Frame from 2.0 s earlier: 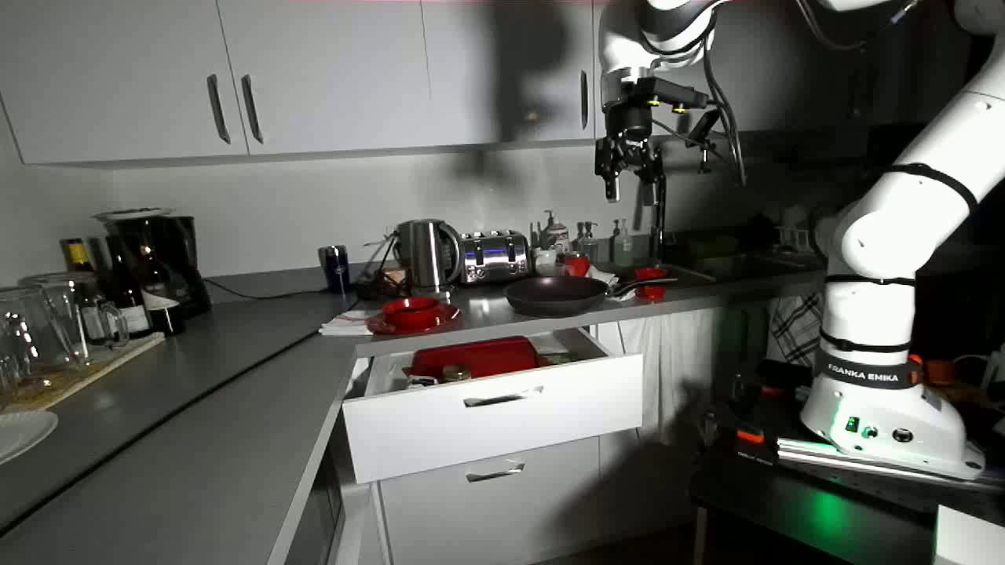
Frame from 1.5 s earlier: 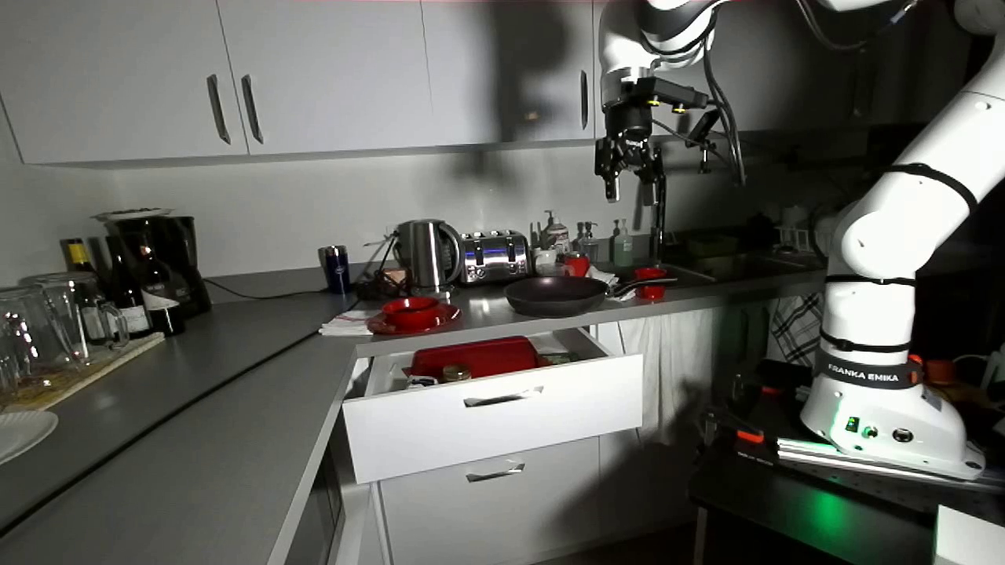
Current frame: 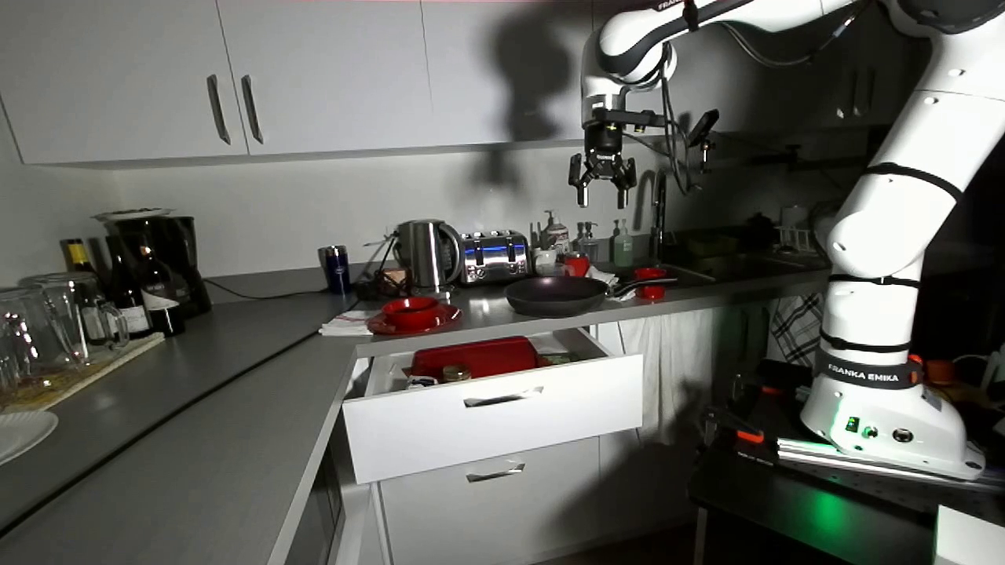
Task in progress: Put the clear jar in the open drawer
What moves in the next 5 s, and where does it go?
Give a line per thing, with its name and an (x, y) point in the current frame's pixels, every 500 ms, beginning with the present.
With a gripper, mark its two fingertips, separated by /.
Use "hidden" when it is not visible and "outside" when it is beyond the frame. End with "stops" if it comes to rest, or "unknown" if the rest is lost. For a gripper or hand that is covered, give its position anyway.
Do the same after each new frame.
gripper: (621, 209)/(586, 208) (611, 200)/(580, 205) (611, 189)/(588, 201) (600, 189)/(584, 201) (586, 199)/(575, 213) (581, 216)/(570, 227) (570, 224)/(560, 232) (569, 224)/(559, 232) (567, 230)/(559, 238) (563, 244)/(557, 253) (558, 250)/(553, 259)

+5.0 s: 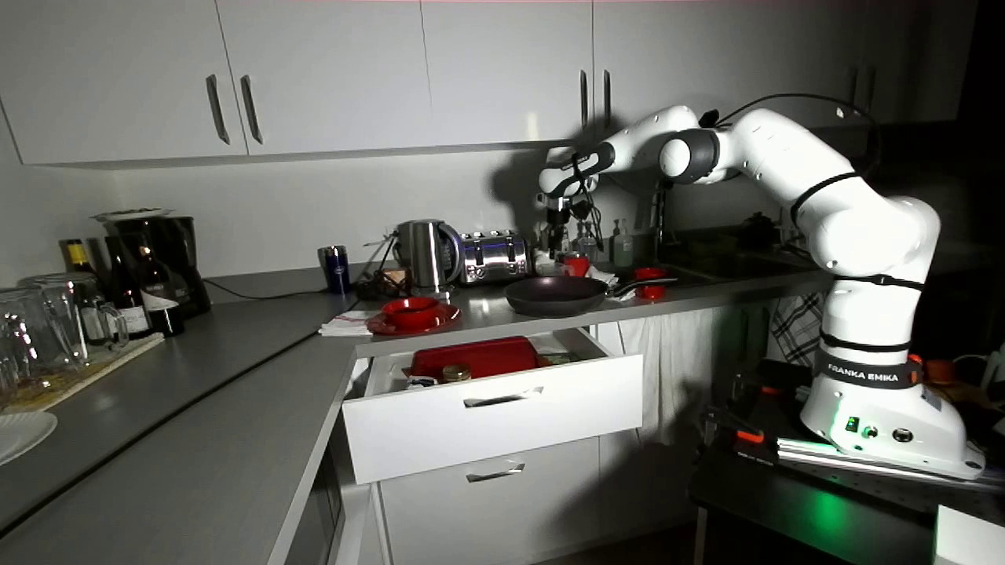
clear plastic jar with handle: (545, 262) (545, 262) (545, 262) (545, 262) (545, 262) (545, 261) (545, 260) (544, 258) (532, 245) (520, 233) (522, 250)
gripper: (558, 250)/(553, 259) (550, 258)/(546, 266) (552, 262)/(548, 270) (555, 268)/(551, 276) (554, 274)/(552, 278) (552, 274)/(552, 275) (551, 271)/(551, 271) (546, 253)/(545, 254) (533, 238)/(533, 239) (521, 227)/(521, 228) (522, 239)/(521, 239)

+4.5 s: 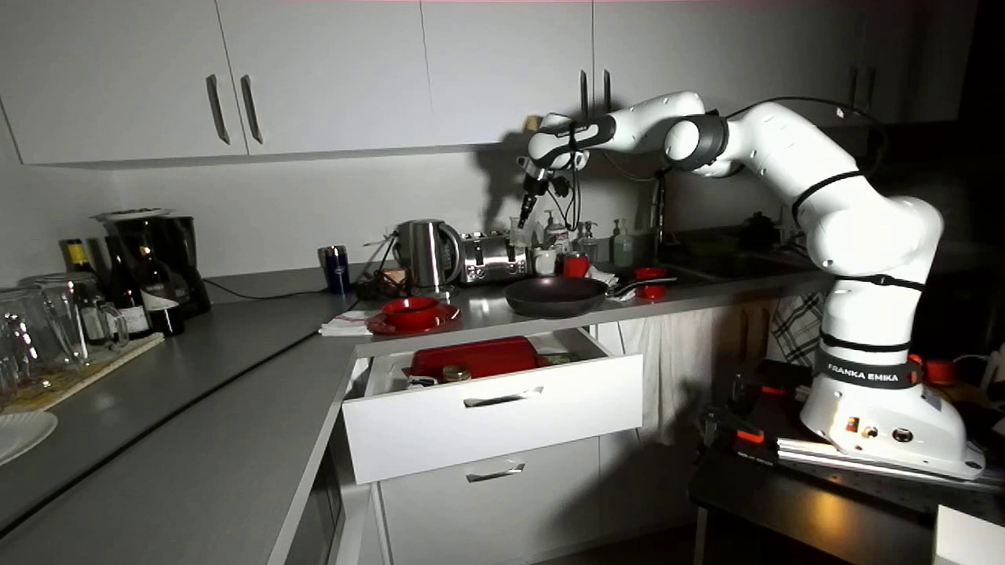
clear plastic jar with handle: (520, 232) (522, 249) (524, 266) (538, 272) (551, 283) (558, 295) (559, 301) (560, 307) (562, 312) (569, 321) (572, 341)
gripper: (521, 227)/(521, 228) (521, 237)/(521, 238) (525, 260)/(525, 260) (536, 261)/(536, 262) (554, 276)/(555, 277) (563, 289)/(564, 290) (563, 292)/(565, 293) (564, 299)/(566, 300) (567, 306)/(569, 307) (574, 316)/(576, 317) (577, 335)/(579, 336)

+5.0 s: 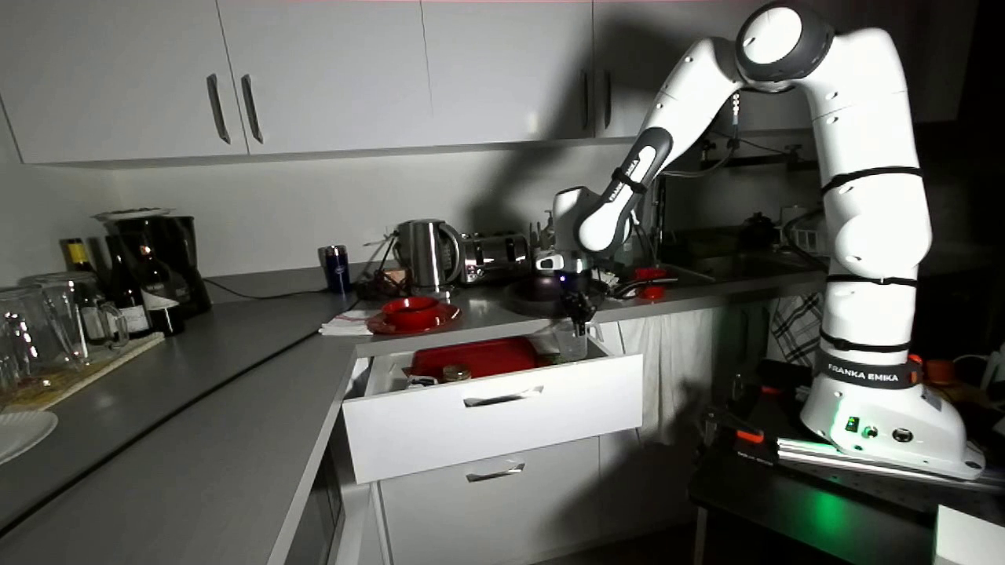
clear plastic jar with handle: (572, 341) (569, 347) (566, 354) (563, 358) (561, 359) (560, 360) (557, 363) (545, 372) (541, 374) (535, 375) (525, 379)
gripper: (577, 335)/(579, 336) (574, 347)/(576, 348) (568, 351)/(570, 352) (563, 354)/(565, 355) (561, 355)/(563, 356) (561, 355)/(563, 356) (559, 359)/(561, 360) (554, 374)/(555, 375) (549, 376)/(551, 377) (543, 377)/(545, 378) (530, 381)/(531, 382)

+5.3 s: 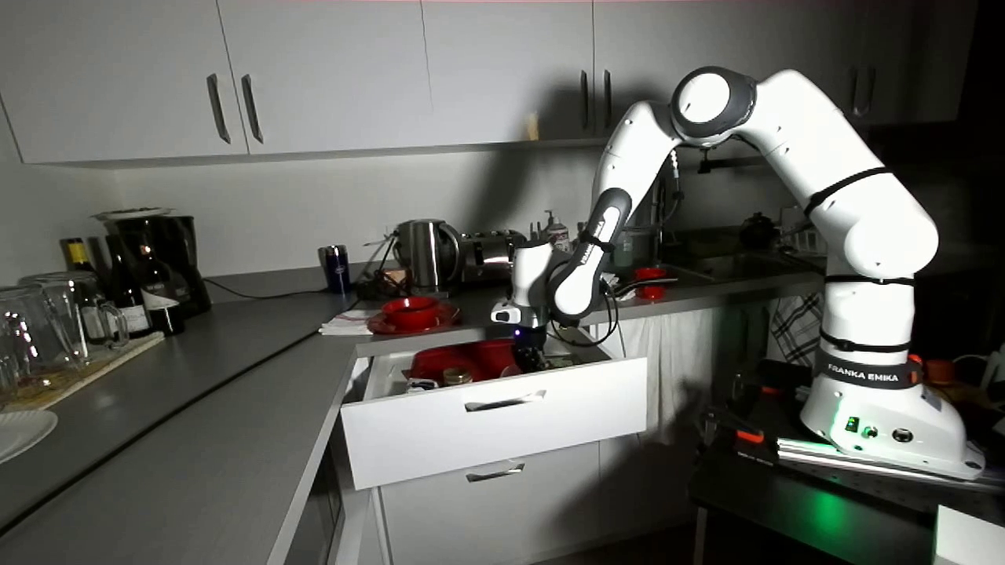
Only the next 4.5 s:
gripper: (525, 387)/(527, 388) (518, 389)/(520, 390) (518, 389)/(520, 391) (516, 387)/(521, 391) (511, 379)/(527, 393) (508, 375)/(529, 392) (501, 365)/(522, 383) (503, 341)/(523, 361) (526, 345)/(547, 366) (553, 367)/(572, 389)

